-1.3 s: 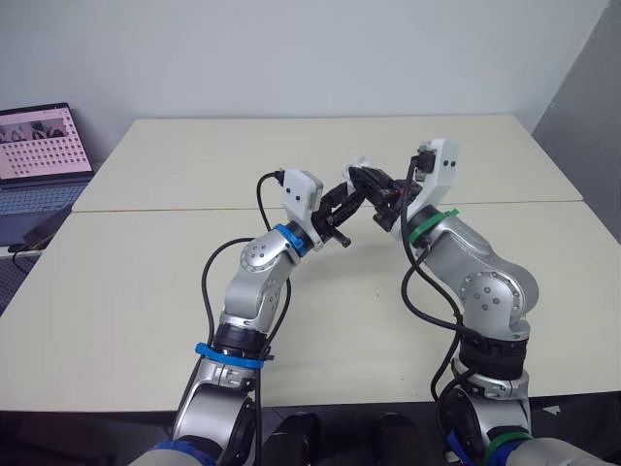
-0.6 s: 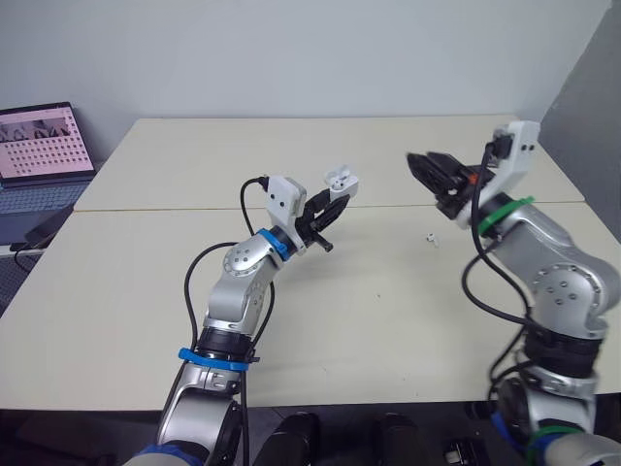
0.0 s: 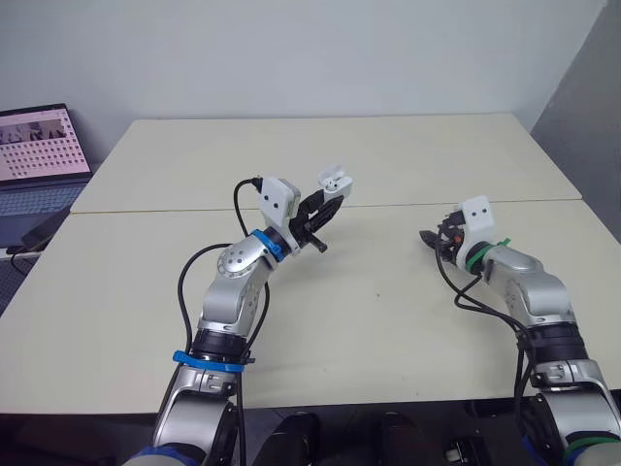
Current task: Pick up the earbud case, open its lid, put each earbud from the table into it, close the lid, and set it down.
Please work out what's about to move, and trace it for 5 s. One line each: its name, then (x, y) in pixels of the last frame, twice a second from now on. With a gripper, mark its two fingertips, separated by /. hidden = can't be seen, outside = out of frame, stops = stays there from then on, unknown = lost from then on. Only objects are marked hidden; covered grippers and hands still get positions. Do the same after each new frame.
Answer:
white earbud case: (335, 183) (334, 183) (336, 186) (334, 189) (334, 189) (334, 189) (332, 190) (331, 190) (332, 191) (338, 190) (351, 186)
white earbud: hidden hidden hidden (520, 310) (522, 307) (528, 310) (524, 309) (520, 309) (458, 278) (388, 180) (373, 159)
white earbud: (331, 185) (330, 185) (332, 189) (330, 192) (330, 192) (330, 192) (329, 193) (328, 193) (328, 194) (335, 192) (346, 189)
left gripper: (329, 189)/(344, 196) (328, 189)/(343, 195) (330, 192)/(345, 198) (328, 195)/(343, 201) (328, 195)/(343, 201) (328, 195)/(343, 201) (327, 196)/(343, 202) (326, 197)/(342, 203) (326, 198)/(342, 204) (333, 196)/(348, 202) (343, 193)/(359, 199)
right gripper: (419, 232)/(439, 226) (420, 238)/(433, 234) (461, 266)/(468, 258) (516, 316)/(515, 306) (521, 321)/(518, 301) (527, 322)/(522, 303) (526, 318)/(521, 301) (522, 316)/(517, 304) (456, 284)/(457, 272) (380, 184)/(387, 176) (364, 163)/(372, 157)

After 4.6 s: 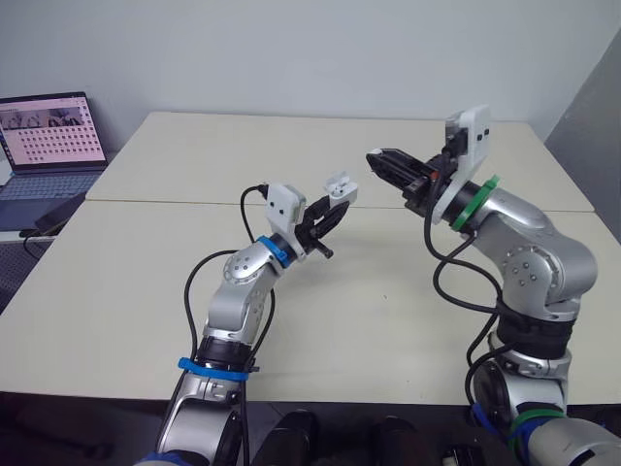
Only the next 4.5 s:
white earbud case: (341, 189) (353, 185) (357, 189) (359, 189) (360, 189) (364, 200) (380, 233) (388, 247) (370, 264) (353, 282)
white earbud: (376, 152) (373, 161) (369, 166) (368, 177) (366, 183) (369, 199) (375, 217) hidden hidden hidden
white earbud: (337, 191) (348, 188) (354, 191) (355, 192) (356, 192) (358, 203) (362, 220) hidden hidden hidden
left gripper: (335, 195)/(350, 201) (345, 192)/(361, 199) (352, 194)/(368, 201) (353, 195)/(370, 202) (354, 195)/(370, 202) (356, 206)/(371, 214) (372, 234)/(384, 246) (380, 246)/(391, 258) (364, 264)/(373, 272) (326, 279)/(344, 288)
right gripper: (366, 156)/(374, 149) (364, 164)/(372, 158) (360, 169)/(368, 163) (362, 179)/(370, 172) (363, 184)/(375, 175) (394, 184)/(407, 176) (414, 200)/(423, 195) (373, 239)/(378, 233) (389, 286)/(402, 256) (403, 307)/(423, 263)

